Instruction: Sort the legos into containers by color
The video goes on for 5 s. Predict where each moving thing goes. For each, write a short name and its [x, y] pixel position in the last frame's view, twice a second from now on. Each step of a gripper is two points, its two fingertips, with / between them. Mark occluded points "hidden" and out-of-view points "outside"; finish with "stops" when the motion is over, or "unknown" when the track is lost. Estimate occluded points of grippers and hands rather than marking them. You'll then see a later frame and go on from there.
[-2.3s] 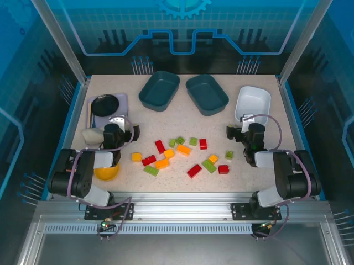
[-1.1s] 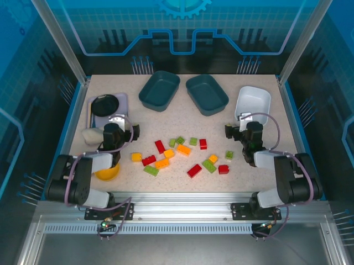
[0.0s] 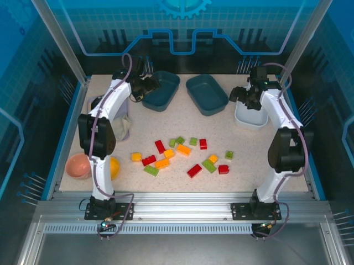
dark teal container: [159, 91] [159, 91] [159, 92] [159, 96] [158, 98] [156, 107] [155, 114] stops
dark teal container: [207, 95] [207, 95] [207, 95] [204, 97] [197, 105] [193, 108] [191, 110] stops
white container: [253, 107] [252, 108] [249, 108] [241, 109] [234, 116] [231, 120] [229, 123] [227, 122] stops
robot's left gripper: [143, 95]/[156, 88] [154, 98]/[162, 91] [162, 100]/[168, 94] [170, 106]/[174, 101] [169, 110]/[172, 105] [167, 120]/[170, 116] [171, 126]/[175, 122] [165, 118]/[172, 111] [160, 125]/[173, 117] [171, 149]/[185, 146] [173, 149]/[187, 146]
robot's right gripper: [233, 99]/[249, 105] [230, 100]/[244, 106] [224, 97]/[235, 101] [220, 103]/[226, 104] [217, 112]/[218, 112] [207, 120]/[213, 121] [204, 115]/[216, 117] [198, 110]/[209, 112] [216, 117]/[229, 120] [225, 156]/[238, 160] [226, 157]/[233, 159]

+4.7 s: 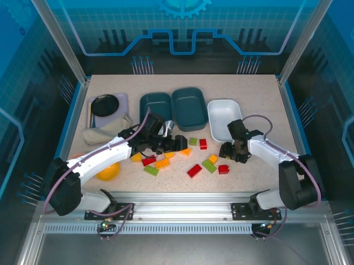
small green brick: [229, 155] hidden hidden [224, 126] hidden hidden hidden hidden [223, 127] stops
small yellow brick: [136, 157] [136, 157] [136, 157] [136, 157] [136, 157] [137, 157] [137, 156] [149, 122] [156, 116] hidden [158, 116]
robot's left gripper: [173, 149]/[187, 147] [172, 148]/[186, 146] [177, 130]/[191, 126] [142, 146]/[156, 137] [129, 164]/[140, 150] [134, 162]/[139, 151] [134, 159]/[136, 154] [144, 117]/[148, 113] [152, 119]/[160, 114] [158, 118]/[172, 112] [166, 144]/[179, 139]
robot's right gripper: [223, 155]/[236, 159] [227, 157]/[232, 158] [223, 132]/[228, 133] [216, 125]/[228, 127] [191, 139]/[204, 136] [184, 149]/[195, 146] [181, 148]/[191, 145] [198, 132]/[210, 133] [221, 159]/[234, 163] [218, 170]/[231, 172] [220, 169]/[228, 170]

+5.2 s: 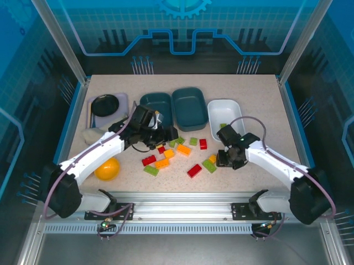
long yellow brick: [161, 163] [161, 163] [161, 163] [161, 163] [161, 163] [161, 164] [161, 158] [159, 132] [153, 121] [150, 122] [150, 122]
robot's left gripper: [165, 143]/[178, 138] [155, 142]/[167, 135] [141, 162]/[153, 154] [151, 161]/[164, 158] [160, 155]/[170, 163] [160, 159]/[169, 168] [162, 162]/[166, 166] [158, 122]/[164, 124] [149, 121]/[155, 121] [148, 117]/[162, 117] [160, 139]/[174, 138]
robot's right gripper: [221, 164]/[229, 164] [189, 118]/[197, 118] [183, 114]/[193, 113] [188, 121]/[200, 119] [202, 155]/[215, 152] [206, 157]/[219, 155] [205, 157]/[218, 156] [201, 140]/[213, 139] [195, 121]/[207, 122] [208, 144]/[222, 145] [207, 170]/[220, 167]

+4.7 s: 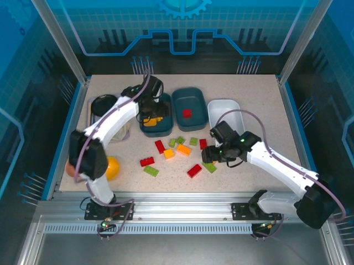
long green brick: [209, 166] [209, 166] [209, 167] hidden hidden [224, 114] hidden hidden [223, 116] stops
long red brick: [160, 147] [160, 147] hidden hidden hidden [160, 147] [160, 147] [160, 147] [161, 143] [165, 132] [182, 121]
robot's left gripper: [153, 115]/[168, 114] [158, 147]/[172, 145] [158, 149]/[171, 146] [159, 151]/[172, 147] [168, 139]/[181, 135] [163, 139]/[176, 134] [142, 152]/[155, 144] [152, 151]/[164, 143] [156, 149]/[162, 146] [156, 139]/[161, 137] [187, 112]/[192, 111]
robot's right gripper: [206, 158]/[220, 156] [208, 173]/[221, 169] [205, 170]/[213, 166] [205, 165]/[210, 163] [224, 128]/[229, 128] [220, 114]/[227, 115] [205, 115]/[218, 113] [196, 149]/[207, 146] [197, 148]/[208, 145] [201, 143]/[213, 141] [212, 124]/[223, 127]

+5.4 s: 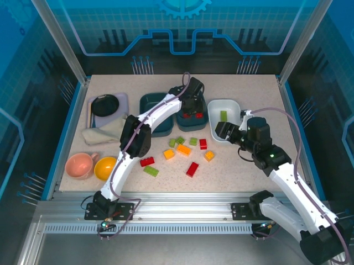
long green brick: [151, 171] [151, 171] [151, 171] [151, 171] [152, 171] [173, 159] [200, 144] [226, 129] [231, 129] hidden hidden
robot's left gripper: [195, 112]/[202, 111] [185, 115]/[198, 112] [129, 150]/[142, 140] [105, 175]/[116, 162] [105, 175]/[117, 162] [112, 170]/[123, 159] [153, 147]/[165, 140] [179, 136]/[191, 130] [174, 145]/[186, 140] [161, 155]/[176, 153] [159, 156]/[175, 154]
robot's right gripper: [218, 125]/[229, 129] [207, 138]/[220, 137] [160, 176]/[167, 165] [150, 178]/[157, 168] [151, 175]/[156, 168] [158, 171]/[162, 167] [215, 126]/[220, 125] [228, 127]/[234, 127] [223, 119]/[234, 119] [200, 151]/[214, 147] [201, 154]/[214, 152]

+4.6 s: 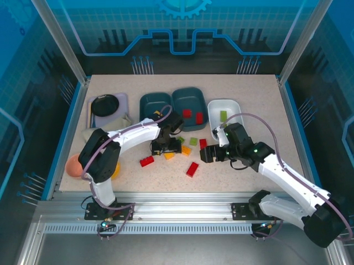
small yellow brick: [169, 154] [169, 154] [167, 150] [165, 141] [163, 126] [162, 124] [162, 125] [162, 125] hidden hidden hidden
robot's left gripper: [160, 154]/[176, 153] [160, 156]/[175, 154] [166, 155]/[172, 154] [157, 132]/[164, 129] [158, 122]/[165, 120] [155, 121]/[168, 116] [127, 150]/[141, 140] [120, 167]/[132, 155] stops
robot's right gripper: [201, 154]/[215, 151] [201, 154]/[214, 152] [199, 155]/[211, 153] [193, 143]/[205, 141] [182, 126]/[195, 126] [181, 137]/[195, 132] [158, 170]/[163, 155] [173, 155]/[184, 144] [168, 145]/[178, 135] [167, 146]/[175, 138] [169, 149]/[176, 143]

